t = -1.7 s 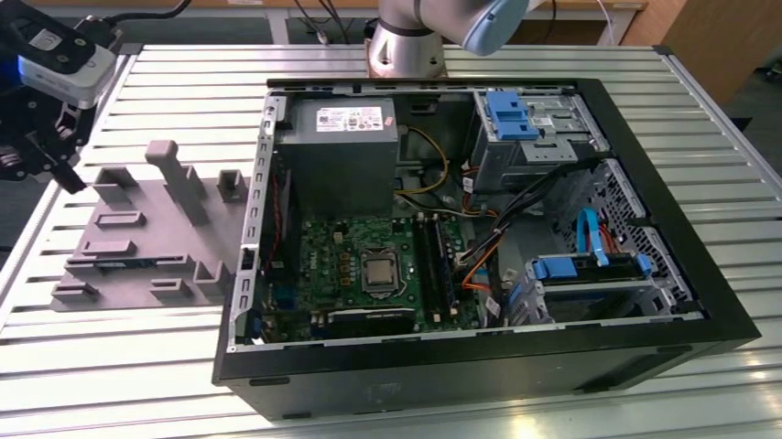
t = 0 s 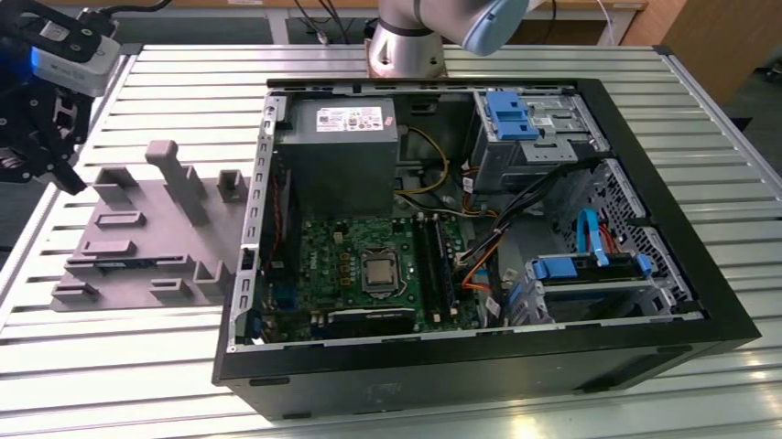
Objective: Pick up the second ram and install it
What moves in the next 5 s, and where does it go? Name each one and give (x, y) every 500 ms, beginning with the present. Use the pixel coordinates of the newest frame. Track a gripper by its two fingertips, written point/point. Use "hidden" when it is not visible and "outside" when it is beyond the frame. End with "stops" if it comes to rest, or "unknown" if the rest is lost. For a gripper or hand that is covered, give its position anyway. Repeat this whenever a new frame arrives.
gripper: (71, 204)/(70, 205) (71, 205)/(70, 206) (72, 206)/(72, 206) (75, 207)/(75, 208) (73, 209)/(72, 209) (68, 210)/(68, 210) (68, 210)/(68, 210) (68, 210)/(68, 210) (66, 212)/(66, 212) (68, 210)/(60, 222) (72, 211)/(61, 228)

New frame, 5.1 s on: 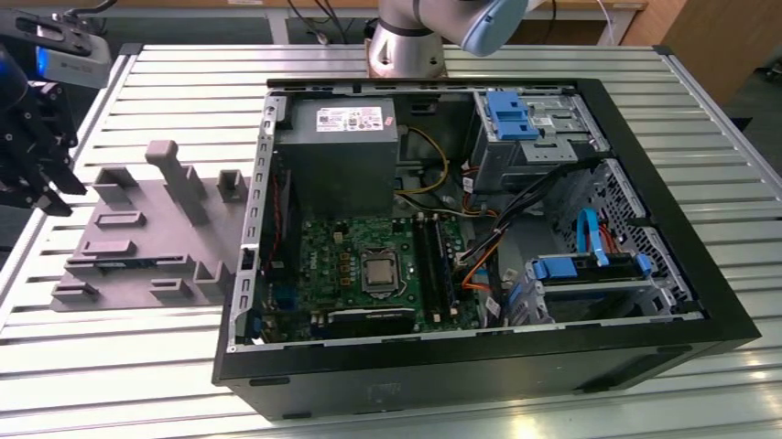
gripper: (73, 211)/(61, 229) (77, 212)/(64, 235) (76, 214)/(65, 237) (76, 215)/(65, 238) (78, 219)/(67, 242) (82, 224)/(71, 247) (90, 231)/(80, 254) (91, 234)/(81, 256) (93, 236)/(83, 259) (96, 236)/(83, 264) (97, 238)/(85, 266)

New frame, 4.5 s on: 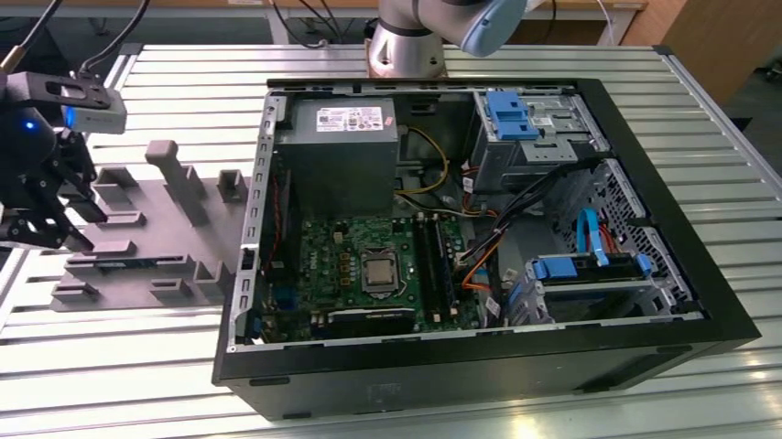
gripper: (96, 236)/(83, 264) (97, 238)/(85, 266) (98, 239)/(86, 266) (98, 239)/(86, 266) (99, 240)/(87, 267) (101, 240)/(89, 267) (103, 242)/(92, 269) (107, 246)/(96, 273) (110, 249)/(99, 275) (112, 252)/(102, 278) (115, 255)/(105, 281)

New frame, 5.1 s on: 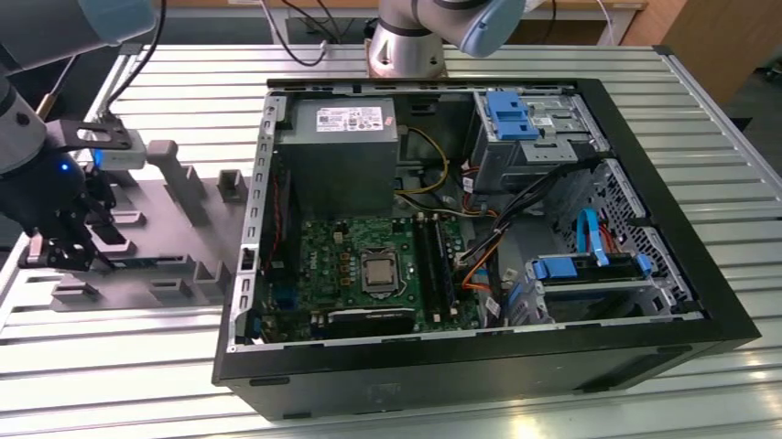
gripper: (115, 256)/(106, 282) (118, 259)/(108, 285) (118, 264)/(111, 284) (120, 269)/(115, 284) (122, 271)/(117, 286) (123, 270)/(118, 285) (123, 270)/(118, 285) (123, 270)/(118, 285) (123, 271)/(118, 286) (122, 274)/(119, 283) (121, 277)/(120, 280)

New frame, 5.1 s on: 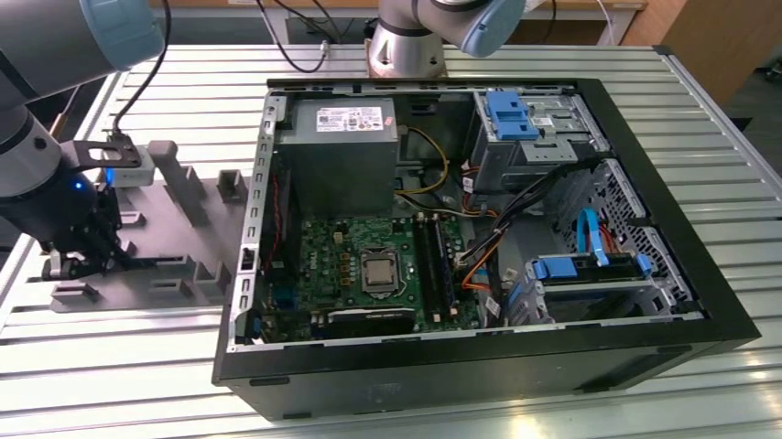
RAM stick: (127, 263) (127, 263) (125, 262) (121, 260) (119, 259) (119, 259) (119, 259) (116, 257) (114, 255) stops
gripper: (121, 277)/(120, 280) (121, 277)/(120, 280) (120, 276)/(119, 279) (117, 273)/(116, 276) (117, 272)/(116, 275) (116, 272)/(115, 275) (115, 271)/(114, 274) (114, 270)/(112, 273) (112, 268)/(111, 271) stops

